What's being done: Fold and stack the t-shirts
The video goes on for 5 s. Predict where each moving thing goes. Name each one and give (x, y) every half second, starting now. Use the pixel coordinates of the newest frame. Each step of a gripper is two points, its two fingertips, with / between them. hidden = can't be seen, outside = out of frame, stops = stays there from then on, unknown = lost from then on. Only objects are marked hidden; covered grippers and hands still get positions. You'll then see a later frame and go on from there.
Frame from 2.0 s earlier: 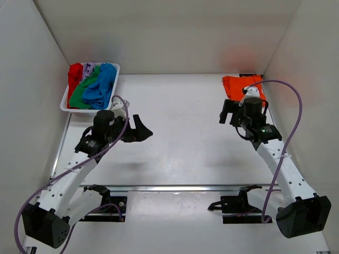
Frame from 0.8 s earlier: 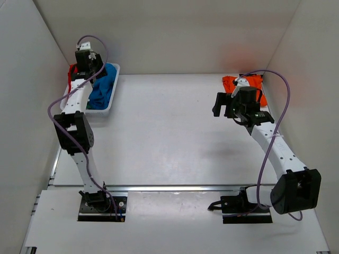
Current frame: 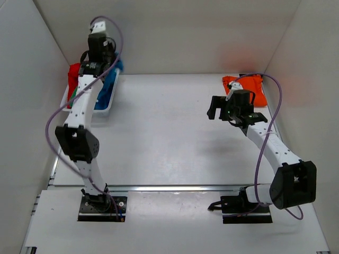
blue t-shirt: (106, 84) (166, 105) (183, 147) (184, 147) (184, 148) (184, 148) (184, 148) (184, 147) (184, 146) (171, 142) (157, 142)
robot's left gripper: (116, 54)/(116, 54) (155, 40)/(155, 40) (141, 122)/(145, 121) (170, 127)/(176, 126) (136, 119)/(144, 117) (175, 144)/(182, 143) (189, 155)/(197, 152) (189, 152)/(196, 148) (189, 138)/(189, 138) (137, 74)/(137, 74) (137, 112)/(137, 112)
robot's right gripper: (208, 113)/(225, 113) (212, 118)/(228, 119) (209, 125)/(221, 125) (215, 131)/(229, 133) (216, 133)/(230, 135) (218, 134)/(232, 136) (219, 134)/(233, 137) (219, 134)/(233, 137) (219, 135)/(232, 137) (214, 136)/(224, 137) (196, 143)/(203, 143)

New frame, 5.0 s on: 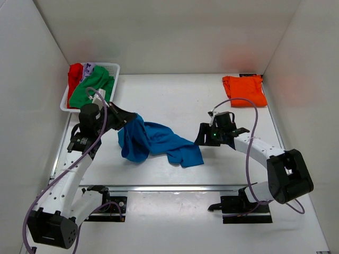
blue t-shirt: (157, 142) (157, 142) (160, 133) (173, 97) (174, 121) (176, 123) (179, 115) (181, 111) stops
robot's left gripper: (137, 112)/(137, 112) (136, 113)/(136, 113) (133, 101)/(133, 101) (115, 47)/(115, 47) (127, 71)/(127, 71) (127, 44)/(127, 44) (136, 97)/(137, 97) (135, 141)/(140, 137) (147, 136)/(153, 131) (139, 143)/(146, 137) (137, 139)/(137, 138)
robot's right gripper: (195, 144)/(203, 144) (199, 158)/(201, 158) (208, 141)/(208, 141) (254, 87)/(254, 87) (248, 75)/(248, 75) (250, 46)/(250, 46) (237, 104)/(237, 104) (236, 144)/(243, 145) (231, 144)/(237, 145) (230, 143)/(236, 144) (227, 145)/(233, 146)

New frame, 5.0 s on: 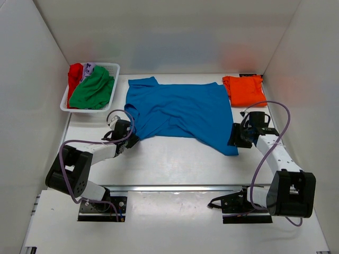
robot's left gripper: (137, 139)/(138, 138) (133, 135)/(133, 135) (125, 141)/(125, 140) (131, 144)/(135, 140) (133, 150)/(138, 146) (129, 148)/(134, 144) (127, 148)/(133, 146) (126, 149)/(134, 147) (129, 143)/(129, 143) (129, 140)/(131, 140) (130, 142)/(136, 141)
robot's right gripper: (228, 144)/(234, 145) (222, 147)/(226, 148) (225, 144)/(230, 145) stops

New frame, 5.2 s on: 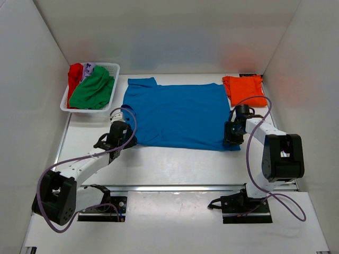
robot's left gripper: (130, 140)/(136, 138) (133, 140)/(133, 140) (131, 138)/(131, 138) (126, 136)/(126, 136) (126, 141)/(126, 141) (124, 143)/(124, 143) (122, 143)/(122, 143) (122, 121)/(122, 121) (126, 131)/(126, 131) (125, 137)/(125, 137) (124, 125)/(124, 125)
robot's right gripper: (224, 145)/(228, 145) (227, 144)/(234, 145) (236, 153)/(237, 153) (239, 149)/(239, 149) (232, 153)/(238, 154) (235, 152)/(235, 152) (238, 153)/(238, 153) (241, 131)/(241, 131) (241, 137)/(241, 137) (238, 137)/(238, 137) (235, 123)/(235, 123)

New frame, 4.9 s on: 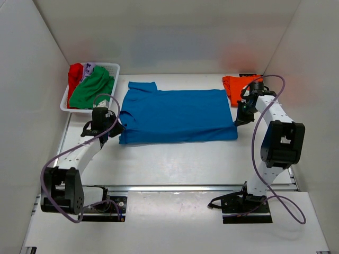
blue t-shirt: (177, 115) (177, 113) (177, 113) (177, 117) (174, 134) stops
robot's left gripper: (124, 127)/(124, 127) (122, 119)/(126, 117) (131, 115)/(133, 114) (139, 130)/(140, 129) (134, 147)/(136, 146) (131, 121)/(136, 119) (130, 104)/(137, 101) (127, 105)/(136, 101) (130, 106)/(132, 105) (134, 102)/(134, 102) (130, 109)/(130, 109)
robot's right gripper: (236, 125)/(236, 125) (232, 117)/(234, 117) (222, 119)/(228, 119) (213, 132)/(219, 133) (214, 157)/(220, 157) (221, 128)/(231, 131) (219, 111)/(229, 114) (219, 111)/(228, 113) (220, 111)/(228, 112) (224, 110)/(224, 110) (230, 109)/(230, 109)

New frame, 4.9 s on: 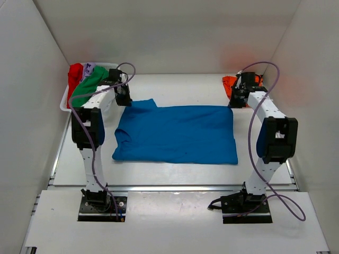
blue t-shirt: (174, 133) (175, 140) (175, 143) (175, 145) (175, 145) (175, 145) (179, 132) (168, 132) stops
robot's left gripper: (131, 106)/(131, 106) (127, 125)/(127, 125) (123, 129)/(123, 129) (123, 133)/(123, 133) (117, 134)/(120, 133) (133, 147)/(135, 146) (151, 114)/(152, 113) (161, 99)/(161, 99) (158, 93)/(161, 91) (148, 135)/(156, 133) (143, 169)/(151, 168)
robot's right gripper: (229, 107)/(229, 107) (229, 125)/(229, 125) (230, 130)/(230, 130) (232, 134)/(232, 134) (232, 135)/(240, 136) (224, 138)/(224, 138) (215, 144)/(215, 144) (173, 165)/(173, 165) (172, 164)/(174, 164) (190, 151)/(200, 151) (185, 171)/(191, 172)

